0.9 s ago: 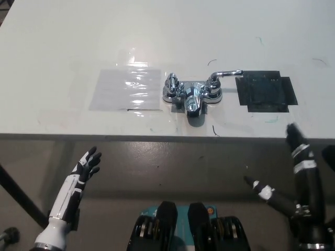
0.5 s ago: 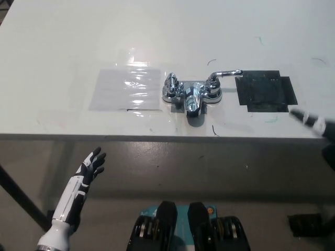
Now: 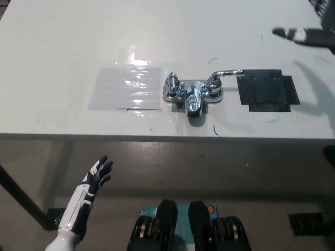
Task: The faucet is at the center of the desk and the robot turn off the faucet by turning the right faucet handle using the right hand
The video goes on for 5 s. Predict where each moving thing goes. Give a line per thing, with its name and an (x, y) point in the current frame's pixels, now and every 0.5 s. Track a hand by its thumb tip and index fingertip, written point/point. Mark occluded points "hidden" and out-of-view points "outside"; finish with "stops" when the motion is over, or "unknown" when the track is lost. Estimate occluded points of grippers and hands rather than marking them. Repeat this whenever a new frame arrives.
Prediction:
chrome faucet lever handle: (225, 75) (225, 75) (225, 75) (225, 75) (225, 75) (225, 75) (225, 75) (222, 75) (218, 76) (216, 79) (213, 80)
left robot hand: (97, 177)/(106, 156) (98, 177)/(107, 155) (99, 177)/(107, 155) (101, 178)/(108, 155) (105, 180)/(109, 155) (107, 178)/(110, 153) (110, 178)/(111, 152) (112, 178)/(111, 151) stops
right robot hand: (273, 31)/(298, 0) (245, 40)/(260, 2) (226, 54)/(235, 13) (221, 65)/(229, 26) (215, 77)/(223, 42) (214, 85)/(222, 51) (213, 86)/(221, 53) (209, 87)/(216, 53) (206, 90)/(211, 54) (204, 99)/(206, 58) (199, 103)/(204, 59)

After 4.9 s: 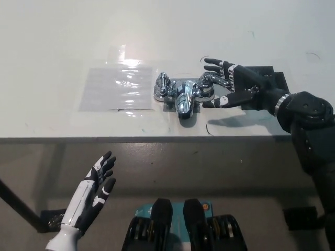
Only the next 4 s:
chrome faucet lever handle: (214, 80) (207, 79) (204, 79) (205, 79) (207, 80) (212, 80) stops
left robot hand: (114, 178)/(110, 152) (113, 178)/(110, 151) (113, 177)/(109, 151) (110, 176)/(109, 149) (108, 174)/(107, 147) (109, 175)/(107, 148) (108, 175)/(107, 149) (98, 171)/(102, 147) (87, 167)/(97, 144)
right robot hand: (202, 105)/(204, 60) (186, 98)/(203, 55) (175, 90)/(206, 52) (170, 88)/(209, 54) (169, 90)/(210, 53) (224, 53)/(287, 15) (281, 70)/(329, 41) (265, 140)/(308, 102) (238, 203)/(280, 154)

